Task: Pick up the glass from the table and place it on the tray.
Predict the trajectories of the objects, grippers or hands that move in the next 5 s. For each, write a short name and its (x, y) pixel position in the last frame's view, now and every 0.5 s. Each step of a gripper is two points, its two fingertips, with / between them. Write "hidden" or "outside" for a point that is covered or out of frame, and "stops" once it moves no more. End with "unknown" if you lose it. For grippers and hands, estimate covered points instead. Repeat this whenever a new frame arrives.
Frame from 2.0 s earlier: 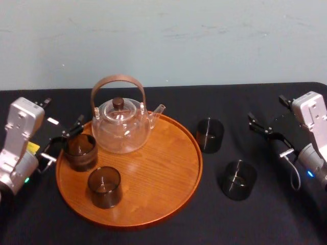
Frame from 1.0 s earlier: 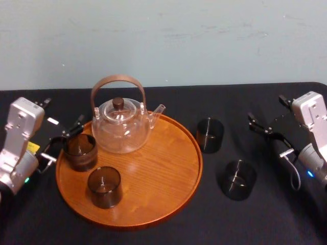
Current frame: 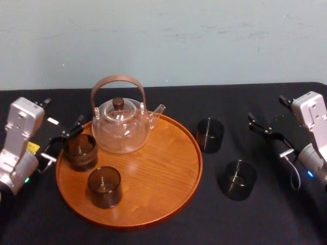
robot's right gripper: (251, 112)/(280, 97) (254, 112)/(283, 98) (262, 124)/(291, 108) (269, 145)/(296, 126) (259, 164)/(283, 142) (247, 174)/(269, 149) (241, 180)/(263, 155) (240, 183)/(261, 161) (237, 186)/(258, 165) (233, 184)/(254, 164) (228, 180)/(248, 160)

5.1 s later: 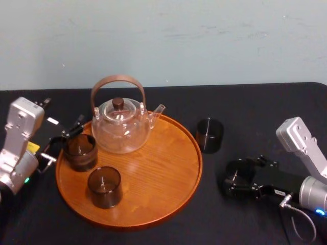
smoky glass cup: (239, 179) (238, 180) (237, 180) (237, 180) (238, 179) (224, 163) (210, 152) (193, 161) (175, 170) (161, 178) (162, 182)
robot's right gripper: (227, 179)/(247, 160) (225, 183)/(245, 163) (226, 184)/(245, 164) (226, 182)/(244, 164) (226, 182)/(244, 164) (219, 163)/(235, 143) (195, 156)/(210, 134) (165, 163)/(178, 139) (152, 176)/(164, 151) (151, 184)/(162, 160) (151, 188)/(163, 165)

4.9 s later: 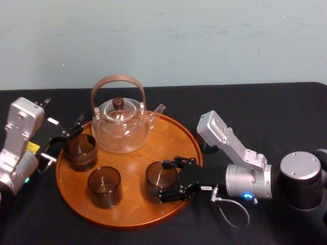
robot's right gripper: (151, 188)/(162, 165) (152, 190)/(164, 167) (152, 191)/(165, 166) (152, 191)/(165, 165) (156, 188)/(169, 163) (179, 184)/(191, 158) (206, 167)/(221, 143) (224, 148)/(245, 131) (229, 147)/(251, 133) (220, 142)/(242, 128) (210, 140)/(231, 126)

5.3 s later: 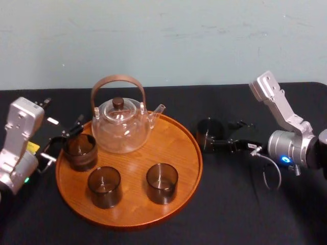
smoky glass cup: (210, 135) (211, 134) (211, 134) (211, 133) (209, 134) (209, 134) (209, 134) (213, 129) (198, 114) (189, 122) (180, 131)
robot's right gripper: (208, 139)/(229, 125) (205, 136)/(226, 123) (202, 135)/(223, 122) (200, 134)/(221, 121) (198, 137)/(218, 123) (199, 135)/(217, 123) (199, 135)/(217, 123) (202, 129)/(221, 117) (189, 115)/(207, 100) (166, 124)/(182, 107) (163, 136)/(178, 118)

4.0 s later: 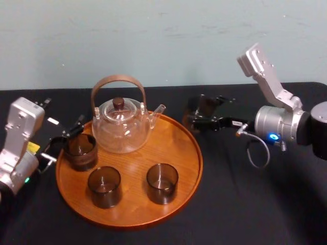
smoky glass cup: (198, 114) (189, 122) (180, 131) (172, 138) (173, 141) (173, 143) stops
robot's right gripper: (189, 115)/(207, 100) (166, 124)/(182, 107) (163, 136)/(178, 118) (163, 143)/(178, 126) (164, 147)/(178, 129) (164, 148)/(179, 129) (163, 148)/(180, 128) (167, 149)/(183, 129) (186, 154)/(202, 133) (209, 134)/(228, 114) (221, 109)/(247, 95)

